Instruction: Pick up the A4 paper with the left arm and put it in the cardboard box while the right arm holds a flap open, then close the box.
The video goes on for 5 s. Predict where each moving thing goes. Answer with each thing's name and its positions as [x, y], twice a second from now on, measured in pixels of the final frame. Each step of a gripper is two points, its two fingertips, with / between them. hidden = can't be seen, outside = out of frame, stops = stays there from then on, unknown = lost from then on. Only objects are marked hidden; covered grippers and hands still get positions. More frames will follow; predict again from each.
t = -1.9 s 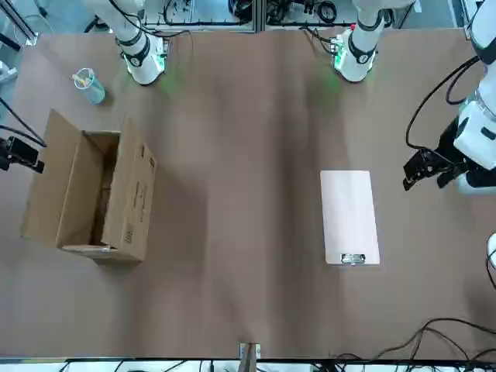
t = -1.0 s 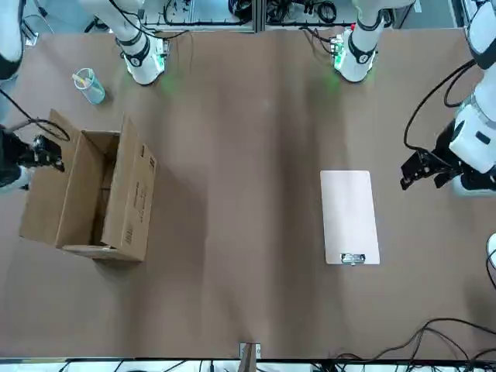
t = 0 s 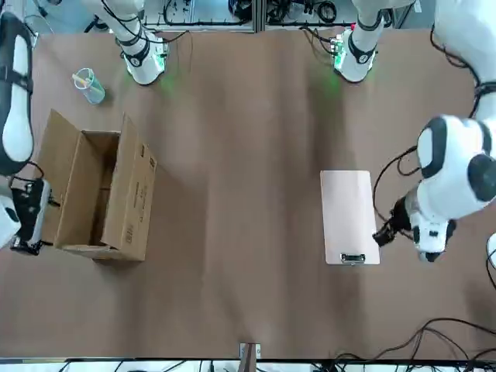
brown cardboard box: [95, 191] [95, 191] [95, 191] [95, 191] [95, 191] [95, 191] [94, 191] [94, 191] [101, 189] [125, 182] [161, 174]
white paper on clipboard: [350, 218] [350, 218] [350, 218] [350, 218] [350, 218] [350, 220] [350, 221] [350, 221] [350, 222] [354, 220] [361, 215]
left gripper: [53, 245]/[60, 205] [60, 253]/[66, 216] [62, 261]/[67, 224] [64, 266]/[70, 230] [67, 265]/[72, 235] [67, 262]/[71, 239] [66, 259]/[68, 242] [66, 254]/[67, 245] [75, 252]/[75, 247] [103, 246]/[102, 241] [141, 236]/[141, 231]
right gripper: [379, 246]/[374, 236] [366, 267]/[361, 256] [362, 275]/[358, 260] [360, 276]/[355, 260] [358, 277]/[354, 260] [356, 273]/[354, 263] [355, 271]/[353, 263] stops

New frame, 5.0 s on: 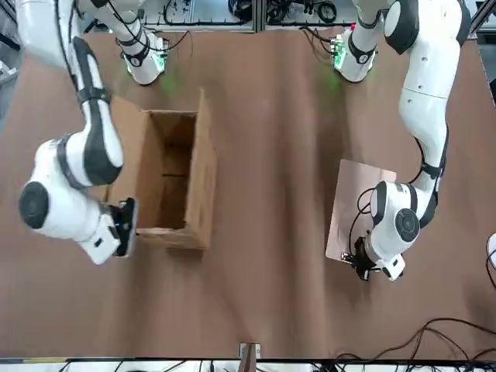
brown cardboard box: [161, 174] [217, 164] [237, 164] [245, 165] [246, 167] stops
white paper on clipboard: [361, 215] [371, 210] [392, 186] [383, 165] [353, 144] [323, 124] [313, 126] [302, 128] [279, 135] [254, 143] [246, 155]
left gripper: [141, 236]/[141, 231] [200, 218]/[200, 213] [222, 216]/[222, 211] [231, 217]/[232, 212] [233, 220]/[234, 215] [235, 223]/[236, 218] [211, 236]/[222, 218] [188, 249]/[207, 219] [134, 237]/[147, 215] [73, 219]/[77, 209] [51, 216]/[53, 208]
right gripper: [355, 267]/[353, 260] [364, 265]/[363, 259] [383, 247]/[382, 240] [372, 230]/[371, 222] [341, 212]/[341, 204] [311, 194]/[310, 186] [301, 195]/[300, 188] [292, 197]/[291, 190] [267, 198]/[267, 191] [239, 199]/[240, 192] [234, 210]/[235, 203]

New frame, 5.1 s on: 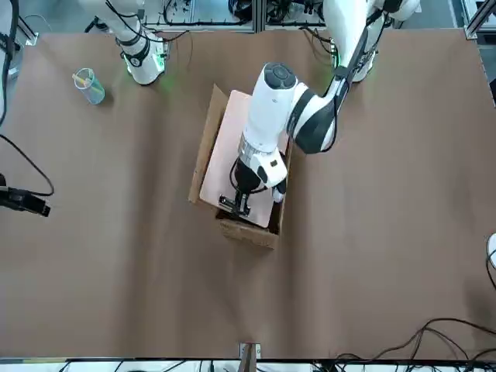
white paper on clipboard: [246, 158] [243, 163] [246, 170] [250, 177] [250, 181] [250, 183] [250, 179] [251, 174] [253, 170] stops
left gripper: [48, 216]/[50, 208] [38, 194]/[41, 185] [45, 184]/[48, 175] [51, 174]/[54, 165] [51, 174]/[54, 166] [51, 174]/[54, 166] [51, 174]/[54, 166] [51, 174]/[54, 166] [51, 174]/[54, 166] [51, 175]/[54, 166] [59, 175]/[61, 166]
right gripper: [235, 212]/[235, 206] [234, 215]/[234, 209] [238, 223]/[238, 216] [241, 230]/[241, 223] [243, 233]/[243, 226] [243, 234]/[243, 227] [244, 232]/[244, 225] [244, 225]/[244, 218] [248, 221]/[248, 214] stops

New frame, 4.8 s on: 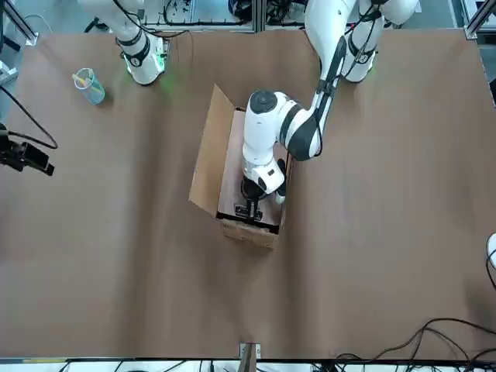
brown cardboard box: [244, 170] [245, 171] [246, 174] [245, 176] [245, 178] [245, 179] [245, 179] [245, 179] [247, 180] [251, 182] [255, 184]
white paper on clipboard: [254, 168] [256, 171] [257, 174] [256, 183] [256, 192] stops
left gripper: [52, 175]/[54, 167] [69, 174]/[71, 166] [81, 174]/[84, 166] [96, 177]/[97, 169] [110, 181]/[111, 173] [131, 179]/[132, 172] [158, 174]/[159, 167] [184, 170]/[185, 162] [199, 170]/[200, 163] [218, 170]/[219, 162] [235, 170]/[236, 163]
right gripper: [250, 221]/[250, 213] [252, 223]/[252, 215] [253, 227]/[253, 215] [253, 222]/[253, 212] [252, 217]/[252, 209] [262, 213]/[261, 206] [278, 211]/[277, 203] [295, 208]/[293, 201] [275, 211]/[274, 203] [267, 213]/[265, 206] [266, 215]/[264, 208]

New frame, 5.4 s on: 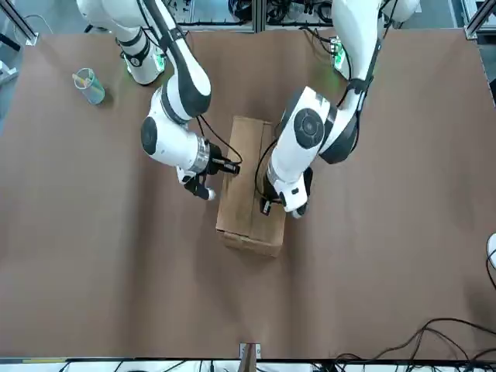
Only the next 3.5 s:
left gripper: [237, 174]/[239, 167] [240, 174]/[243, 167] [240, 175]/[243, 168] [240, 175]/[242, 168] [235, 173]/[238, 166] [204, 173]/[206, 165] [140, 178]/[142, 168] [79, 181]/[83, 172]
right gripper: [266, 215]/[263, 208] [291, 205]/[288, 199] [334, 205]/[328, 196] [374, 193]/[370, 182] [393, 173]/[391, 164] [392, 157]/[389, 148] [394, 157]/[391, 149] [402, 158]/[399, 149]

